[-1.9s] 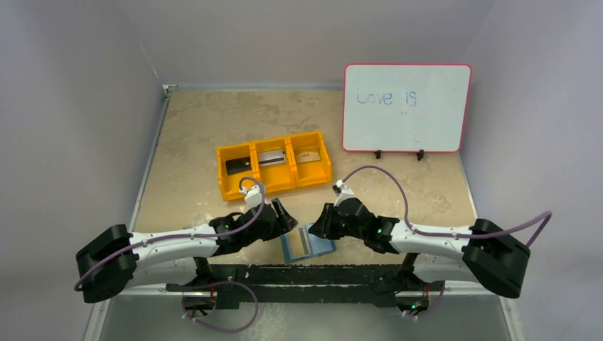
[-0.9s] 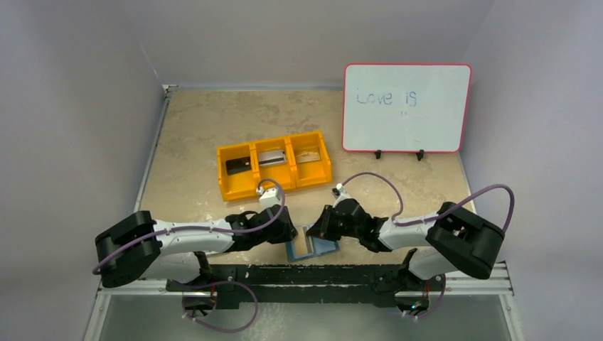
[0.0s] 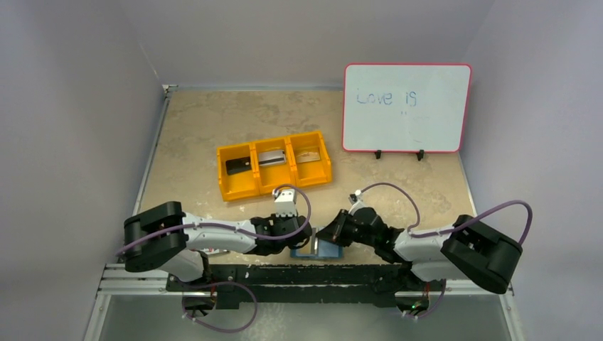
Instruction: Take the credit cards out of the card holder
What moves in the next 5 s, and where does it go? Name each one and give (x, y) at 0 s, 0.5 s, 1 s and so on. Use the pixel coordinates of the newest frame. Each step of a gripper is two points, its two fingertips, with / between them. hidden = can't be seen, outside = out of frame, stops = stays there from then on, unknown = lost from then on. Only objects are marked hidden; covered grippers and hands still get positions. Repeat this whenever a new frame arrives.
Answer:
gold card with black stripe: (307, 242) (308, 242) (310, 242) (312, 241) (311, 240) (311, 239) hidden hidden hidden hidden (326, 235)
robot's right gripper: (316, 235)/(316, 235) (318, 236)/(318, 236) (324, 234)/(324, 234) (320, 234)/(323, 236) (320, 234)/(320, 234) (321, 233)/(321, 233) (321, 232)/(321, 232) (320, 232)/(321, 232) (317, 235)/(317, 235) (321, 233)/(321, 233) (329, 232)/(329, 232)

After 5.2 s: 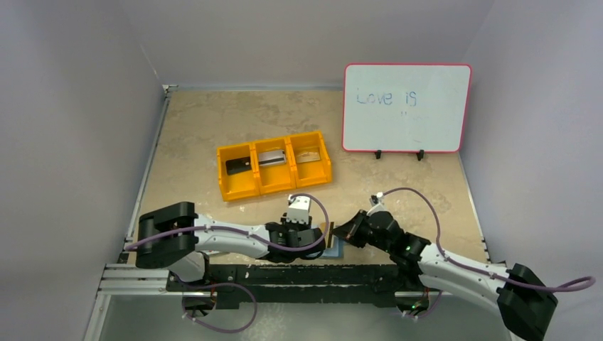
gold card with black stripe: (326, 235) (326, 228) (316, 228) (310, 238) (308, 243) (307, 238) stops
robot's left gripper: (296, 232)/(305, 233) (284, 217)/(306, 219) (290, 206)/(307, 221) (299, 225)/(306, 242) (304, 241)/(305, 242) (304, 235)/(304, 236) stops
robot's right gripper: (332, 231)/(332, 231) (331, 223)/(331, 223) (315, 220)/(315, 220) (308, 232)/(308, 232) (307, 238)/(307, 234) (310, 235)/(310, 219) (309, 232)/(309, 226) stops

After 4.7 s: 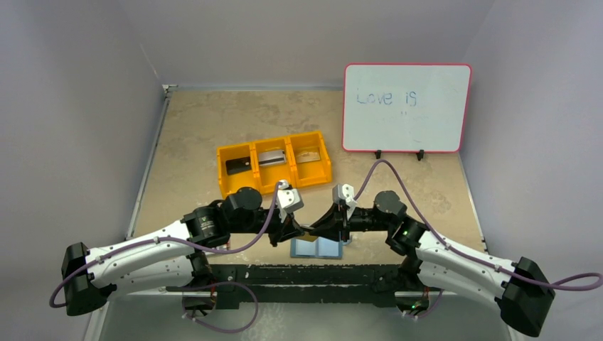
gold card with black stripe: (308, 235) (309, 235) (310, 215) hidden hidden hidden hidden hidden hidden hidden hidden
robot's left gripper: (304, 232)/(304, 233) (304, 232)/(304, 233) (291, 213)/(302, 229) (248, 192)/(271, 193) (243, 197)/(266, 195) (240, 198)/(263, 195) (236, 198)/(260, 196) stops
robot's right gripper: (309, 232)/(309, 228) (306, 230)/(306, 227) (308, 219)/(308, 219) (313, 176)/(313, 176) (306, 166)/(306, 166) (306, 155)/(306, 155) (306, 149)/(306, 149) (302, 147)/(302, 147) stops

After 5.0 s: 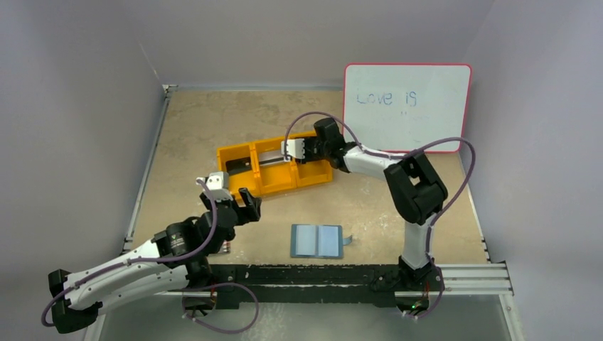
robot's left gripper: (235, 200)/(260, 198) (243, 202)/(267, 201) (255, 203)/(277, 198) (232, 206)/(251, 195) (229, 208)/(249, 197) (233, 207)/(252, 195) (235, 206)/(254, 195) (237, 206)/(257, 195) (249, 207)/(270, 199) (241, 205)/(261, 195) (240, 205)/(261, 196)
robot's right gripper: (302, 151)/(302, 143) (309, 139)/(323, 120) (295, 210)/(313, 204) (290, 240)/(312, 236) (292, 236)/(314, 233) (299, 235)/(319, 234) (298, 233)/(313, 232) (307, 227)/(307, 227) (304, 223)/(311, 223) (287, 230)/(302, 227) (292, 232)/(310, 227)

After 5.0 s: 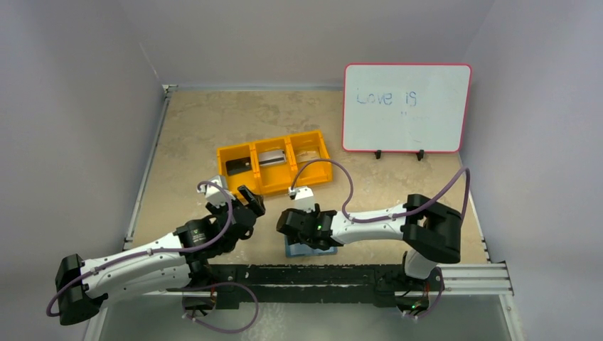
robot's left gripper: (240, 205)/(261, 196) (241, 206)/(261, 196) (245, 206)/(265, 197) (258, 206)/(279, 199) (251, 207)/(271, 200) (240, 206)/(260, 197) (240, 207)/(260, 197) (250, 206)/(271, 199) (289, 219)/(307, 216) (307, 227)/(322, 223) (312, 226)/(327, 222)
robot's right gripper: (292, 232)/(309, 227) (293, 230)/(304, 227) (299, 226)/(299, 226) (312, 219)/(312, 219) (294, 225)/(308, 222) (287, 230)/(305, 225) (294, 229)/(305, 226) (301, 227)/(303, 226) (309, 224)/(311, 225) (311, 224)/(314, 225) (319, 223)/(324, 225)

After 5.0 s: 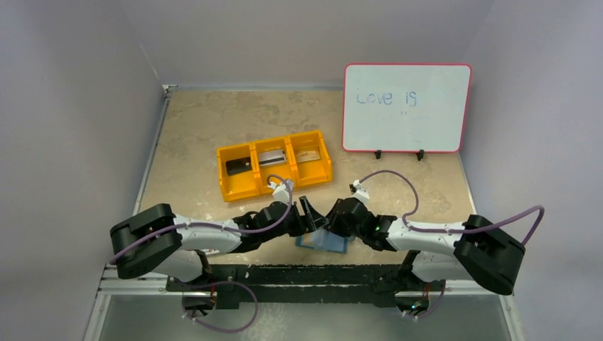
blue card holder: (322, 235) (328, 236) (325, 236) (321, 236) (321, 236) (325, 237) (331, 239) (338, 242) (339, 242) (332, 237) (323, 232)
robot's left gripper: (312, 225)/(327, 222) (311, 230)/(326, 227) (305, 231)/(318, 228) (303, 226)/(318, 223) (308, 230)/(321, 227) (317, 232)/(330, 229) (320, 230)/(333, 227) (325, 234)/(337, 231) (320, 234)/(333, 231) (302, 228)/(314, 225) (270, 220)/(284, 215)
robot's right gripper: (320, 223)/(325, 225) (328, 226)/(330, 226) (324, 225)/(326, 226) (318, 225)/(320, 225) (317, 224)/(320, 225) (321, 226)/(323, 227) (325, 224)/(331, 227) (338, 222)/(347, 227) (335, 223)/(347, 228) (328, 221)/(334, 223) (314, 213)/(315, 213)

